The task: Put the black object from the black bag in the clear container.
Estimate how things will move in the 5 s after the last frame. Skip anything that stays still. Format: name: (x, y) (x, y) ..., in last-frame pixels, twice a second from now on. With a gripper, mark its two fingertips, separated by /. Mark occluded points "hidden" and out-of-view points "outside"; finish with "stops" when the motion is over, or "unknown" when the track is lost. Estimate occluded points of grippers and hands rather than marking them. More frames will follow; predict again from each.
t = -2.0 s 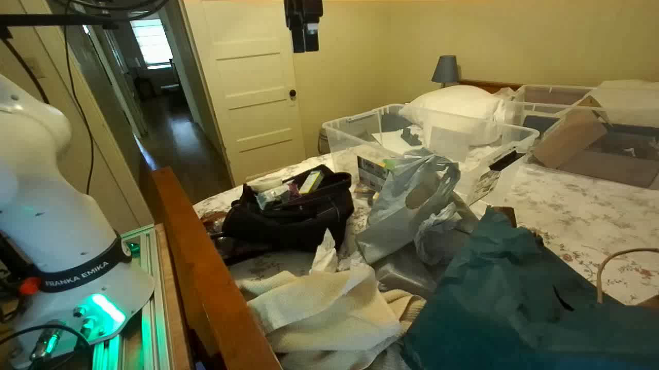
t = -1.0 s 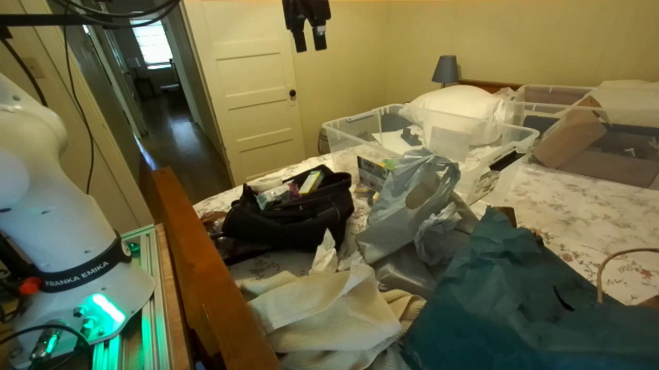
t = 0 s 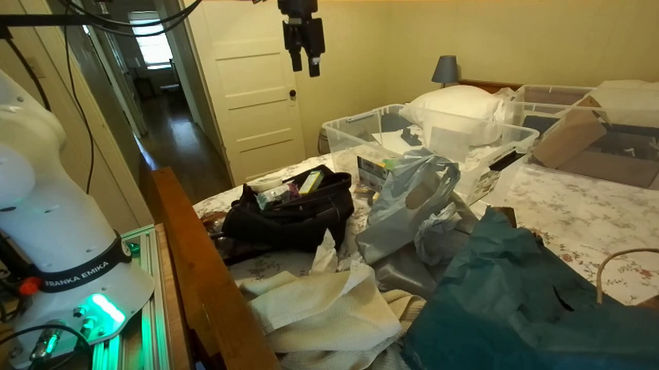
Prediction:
gripper: (316, 76)/(300, 71) (293, 124)/(287, 113) (289, 160)/(288, 144) (284, 172)/(286, 152) (283, 182)/(284, 163) (295, 203)/(291, 187) (304, 215)/(299, 199) (298, 224)/(292, 209) (293, 228)/(288, 217) (291, 224)/(290, 221) (293, 220)/(293, 219)

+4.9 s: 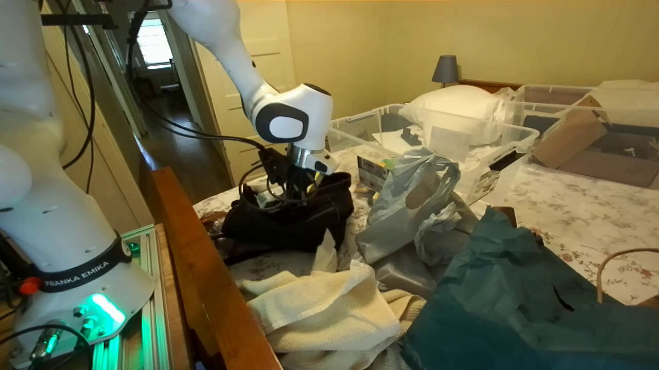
long black tool: (295, 206) (296, 206) (295, 205) (303, 184) (321, 161) (334, 148) (354, 124) (369, 106) (375, 117) (379, 142) hidden
gripper: (293, 220)/(292, 219) (295, 222)/(295, 221) (297, 215)/(297, 214) (313, 185)/(313, 184) (333, 157)/(333, 155) (335, 155)/(335, 153) (358, 121)/(358, 119) (376, 106)/(376, 105) (378, 110)/(378, 109) (378, 123)/(379, 115) (370, 119)/(370, 103)

